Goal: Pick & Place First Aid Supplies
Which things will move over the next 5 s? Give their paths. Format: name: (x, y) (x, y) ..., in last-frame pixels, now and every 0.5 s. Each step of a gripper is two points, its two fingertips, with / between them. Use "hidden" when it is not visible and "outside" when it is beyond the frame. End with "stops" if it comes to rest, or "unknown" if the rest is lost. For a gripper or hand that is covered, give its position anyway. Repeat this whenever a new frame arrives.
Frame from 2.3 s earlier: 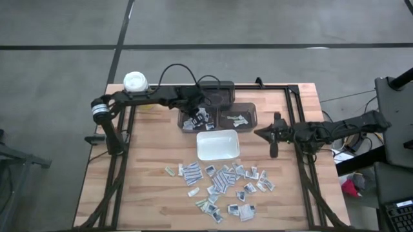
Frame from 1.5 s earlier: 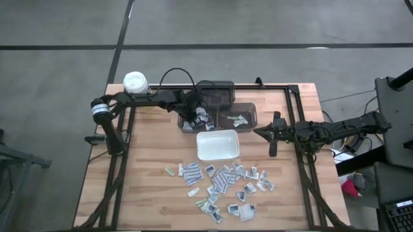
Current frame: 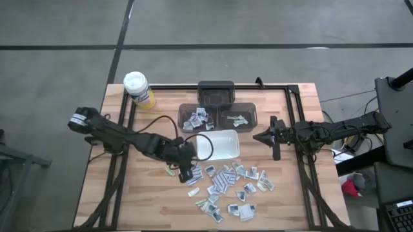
robot's left gripper: (193, 160)/(194, 166) (187, 162)/(188, 167) (175, 153)/(176, 158) (165, 149)/(165, 154) (162, 146)/(161, 151) (159, 145)/(158, 150) stops
robot's right gripper: (253, 137)/(253, 137) (253, 136)/(253, 136) (248, 138)/(248, 138) (241, 156)/(241, 156) (246, 177)/(246, 177) (249, 191)/(249, 191) (248, 193)/(250, 191) (251, 188)/(254, 185) stops

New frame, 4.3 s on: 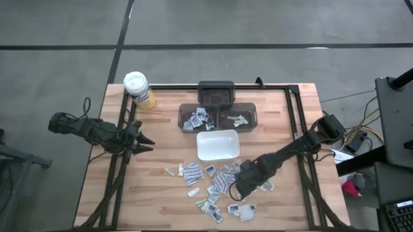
small blue-and-white wipe packet: (250, 188) (250, 188) hidden hidden hidden hidden hidden (203, 121) stops
robot's left gripper: (156, 146)/(156, 151) (156, 146)/(156, 151) (157, 146)/(156, 151) (157, 146)/(156, 151) (157, 146)/(156, 151) (162, 138)/(162, 143) (174, 133)/(175, 138) (187, 128)/(189, 132) (198, 122)/(201, 126) (203, 120)/(206, 124) (203, 117)/(205, 120)
robot's right gripper: (250, 188)/(253, 185) (252, 187)/(254, 185) (253, 185)/(254, 185) (253, 188)/(253, 188) (236, 188)/(236, 188) (211, 151)/(211, 151) (206, 123)/(206, 123) (204, 119)/(204, 119) (206, 117)/(206, 117) stops

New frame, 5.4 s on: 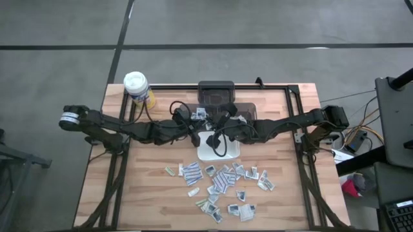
small blue-and-white wipe packet: (206, 122) (201, 117) (197, 115) (196, 116) hidden hidden hidden (198, 119) stops
robot's left gripper: (205, 120)/(205, 120) (198, 118)/(198, 118) (191, 109)/(191, 109) (192, 114)/(192, 114) (197, 115)/(197, 115) (197, 115)/(197, 115) (196, 115)/(197, 117) (182, 112)/(185, 119) (179, 116)/(181, 123) (170, 121)/(172, 129) (164, 124)/(166, 131)
robot's right gripper: (207, 117)/(207, 117) (226, 118)/(226, 117) (248, 122)/(248, 121) (253, 132)/(253, 131) (256, 137)/(256, 136) (256, 137)/(256, 136) (256, 136)/(256, 135) (256, 136)/(256, 135) (256, 137)/(256, 136) (253, 147)/(252, 146) (249, 165)/(249, 164)

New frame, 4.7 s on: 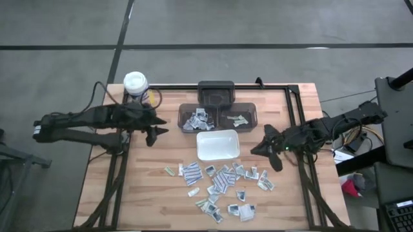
small blue-and-white wipe packet: (241, 195) (241, 195) (241, 195) hidden hidden hidden hidden hidden hidden hidden (223, 159)
robot's left gripper: (166, 123)/(168, 130) (164, 124)/(165, 132) (163, 128)/(163, 136) (160, 131)/(159, 139) (160, 132)/(159, 140) (159, 132)/(159, 140) (159, 134)/(158, 142) (159, 134)/(158, 142) (159, 134)/(158, 142) (160, 133)/(159, 140) (166, 132)/(164, 138)
robot's right gripper: (251, 154)/(251, 153) (248, 173)/(248, 172) (244, 189)/(245, 188) (243, 195)/(244, 194) (244, 197)/(247, 192) (242, 198)/(247, 196) (242, 197)/(247, 195) (244, 194)/(247, 193) (249, 191)/(249, 191) (243, 180)/(243, 180) (225, 162)/(225, 162)

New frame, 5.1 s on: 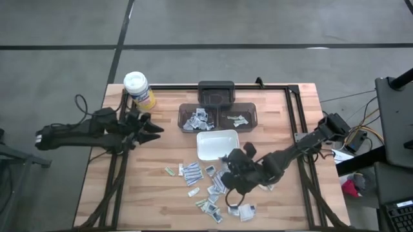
small blue-and-white wipe packet: (223, 159) (216, 138) (212, 131) (211, 129) (211, 129) (211, 129) (208, 128) (203, 127) (201, 125) (199, 122) (200, 118)
robot's left gripper: (168, 133)/(166, 138) (180, 137)/(178, 143) (194, 130)/(194, 137) (209, 130)/(210, 137) (210, 126)/(212, 133) (211, 127)/(212, 131) (211, 131)/(211, 131) (206, 131)/(206, 131) (198, 126)/(198, 126) (197, 120)/(197, 120) (199, 116)/(199, 116)
robot's right gripper: (224, 158)/(224, 158) (217, 135)/(217, 135) (214, 130)/(214, 130) (213, 129)/(213, 129) (213, 129)/(213, 129) (213, 129)/(213, 129) (213, 129)/(213, 129) (217, 128)/(217, 128) (241, 126)/(241, 126) (253, 141)/(253, 141) (260, 149)/(260, 149)

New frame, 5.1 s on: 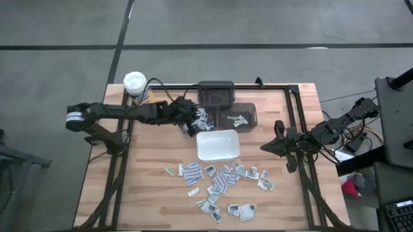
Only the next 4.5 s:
robot's left gripper: (199, 116)/(199, 116) (199, 112)/(199, 112) (197, 111)/(197, 111) (196, 111)/(196, 111) (195, 112)/(196, 113) (188, 109)/(190, 115) (180, 120)/(184, 126) (187, 149)/(190, 157) (192, 167)/(193, 175) (205, 189)/(207, 197)
robot's right gripper: (261, 148)/(261, 148) (261, 152)/(261, 152) (261, 147)/(261, 147) (263, 142)/(263, 142) stops

